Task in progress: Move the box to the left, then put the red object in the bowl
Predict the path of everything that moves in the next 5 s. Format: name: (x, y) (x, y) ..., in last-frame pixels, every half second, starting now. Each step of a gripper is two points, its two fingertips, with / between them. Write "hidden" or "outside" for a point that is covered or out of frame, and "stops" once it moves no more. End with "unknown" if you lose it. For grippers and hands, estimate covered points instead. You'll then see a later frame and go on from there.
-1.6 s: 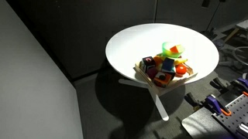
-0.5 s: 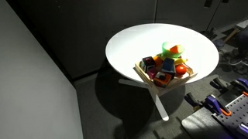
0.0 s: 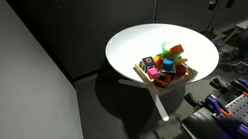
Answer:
gripper: (229, 8)/(212, 11) (223, 19)/(208, 21) (220, 32)/(205, 32) (220, 33)/(205, 34) (221, 35)/(206, 35) (224, 39)/(208, 39) (218, 46)/(205, 48) (212, 51)/(201, 54) (208, 58)/(198, 62) (207, 59)/(198, 63) (207, 60)/(198, 64)

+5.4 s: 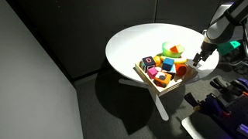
wooden tray box: (165, 74) (165, 74) (165, 74) (165, 74) (164, 74) (162, 73) (161, 73) (159, 73) stops
yellow banana: (174, 60) (174, 60) (174, 60) (173, 60) (173, 61) (172, 61) (171, 61) (169, 61) stops
red tomato: (181, 70) (181, 70) (181, 70) (180, 70) (179, 70) (177, 71) (176, 71) (173, 71) stops
orange fruit: (157, 61) (157, 61) (157, 61) (156, 61) (155, 61) (155, 61) (154, 60) (153, 60) stops
black letter D cube: (148, 64) (148, 64) (148, 64) (147, 64) (147, 63) (146, 63) (145, 62) (143, 62) stops
pink cube: (152, 73) (152, 73) (152, 73) (151, 73) (150, 72) (149, 71) (147, 71) (145, 70) stops
blue cube: (168, 64) (168, 64) (168, 64) (167, 64) (166, 64) (164, 64) (162, 64) (160, 64) stops
black and white soft cube: (169, 72) (169, 72) (169, 72) (167, 72) (166, 72) (165, 72) (163, 72) (161, 72) stops
orange patterned soft cube: (162, 80) (162, 80) (162, 80) (161, 79) (159, 79) (157, 78) (155, 78) (151, 77) (150, 77) stops
gripper: (203, 61)/(195, 66) (201, 62)/(193, 66) (199, 62)/(191, 67) (198, 63)/(190, 68) (197, 65)/(189, 70) (196, 65)/(188, 70) (194, 65)/(186, 69) (192, 64)/(183, 68) (190, 65)/(182, 69) (191, 63)/(182, 67) (194, 62)/(185, 65)

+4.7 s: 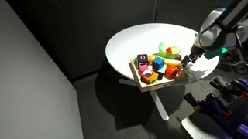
dark red plum: (178, 58) (178, 58) (178, 58) (178, 58) (178, 58) (178, 58) (178, 58) (178, 58) (178, 58) (179, 57) (182, 55)
gripper: (192, 63)/(183, 67) (195, 61)/(186, 64) (194, 58)/(184, 61) (194, 56)/(184, 59) (195, 55)/(185, 57) (193, 56)/(183, 58) (189, 56)/(179, 58) (187, 55)/(178, 57) (185, 56)/(176, 58) (183, 58)/(177, 59) (187, 55)/(181, 57)

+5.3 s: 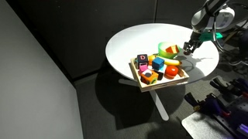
dark red plum: (187, 52) (189, 48) (186, 44) (183, 40) (180, 40) (175, 41) (173, 42) (169, 44) (166, 46) stops
gripper: (191, 53)/(185, 54) (194, 49)/(188, 50) (190, 45)/(184, 46) (188, 41)/(182, 42) (184, 41)/(178, 42) (180, 42)/(174, 43) (177, 43)/(171, 44) (178, 43)/(170, 45) (179, 43)/(170, 44) (183, 44)/(174, 43) (194, 41)/(183, 41)

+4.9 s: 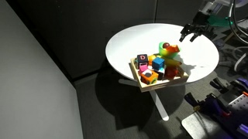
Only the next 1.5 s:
gripper: (190, 42)/(181, 41) (203, 37)/(191, 38) (214, 33)/(200, 34) (219, 25)/(205, 26)

